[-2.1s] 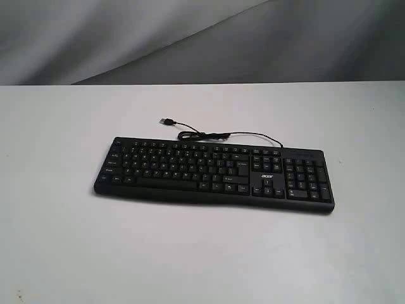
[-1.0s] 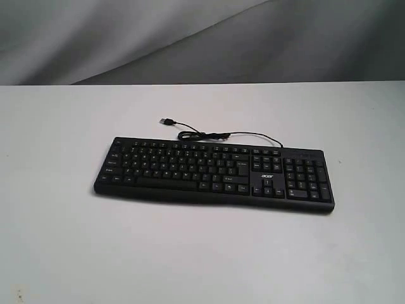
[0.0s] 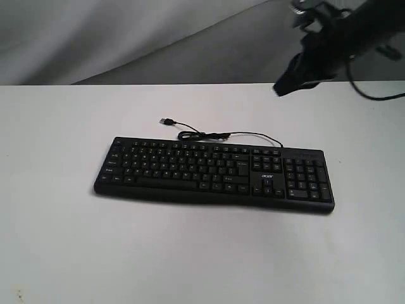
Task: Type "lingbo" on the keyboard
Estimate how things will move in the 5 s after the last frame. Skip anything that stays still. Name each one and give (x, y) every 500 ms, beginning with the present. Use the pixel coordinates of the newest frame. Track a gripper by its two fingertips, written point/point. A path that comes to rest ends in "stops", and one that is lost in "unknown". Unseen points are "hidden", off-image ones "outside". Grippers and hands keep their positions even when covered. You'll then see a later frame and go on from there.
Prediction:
robot's right gripper: (274, 92)/(274, 92) (178, 163)/(178, 163) (195, 155)/(195, 155) (195, 160)/(195, 160) (197, 167)/(197, 167) (198, 168)/(198, 168) (193, 157)/(193, 157) (187, 151)/(187, 151) (187, 154)/(187, 154) stops

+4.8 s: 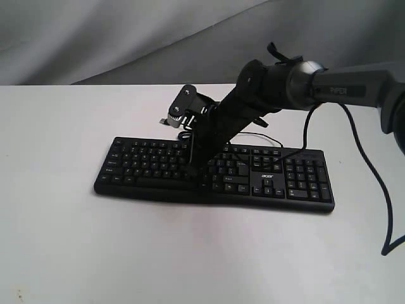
robot's right gripper: (188, 156)/(188, 156) (188, 158)/(188, 158) (184, 155)/(184, 155) (172, 169)/(172, 169) (173, 170)/(173, 170) (174, 172)/(174, 172) (174, 172)/(174, 172) (172, 163)/(172, 163) (158, 164)/(158, 164) stops

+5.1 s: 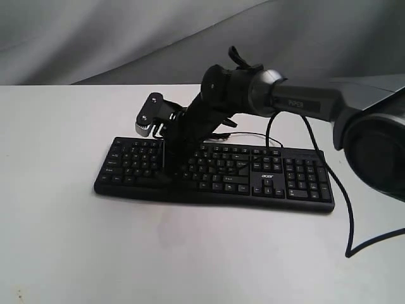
robot's right gripper: (161, 164)/(161, 164) (162, 167)/(162, 167) (163, 170)/(163, 170) (164, 173)/(164, 173) (164, 172)/(164, 172) (197, 152)/(197, 152) (196, 154)/(196, 154) (196, 156)/(196, 156) (196, 159)/(196, 159) (193, 123)/(193, 123) outside

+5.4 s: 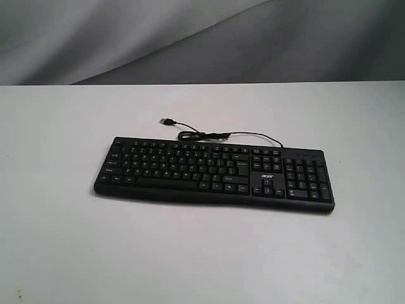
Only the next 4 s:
robot's right gripper: outside (256, 0)/(256, 0) (263, 70)/(263, 70) outside outside outside outside stops

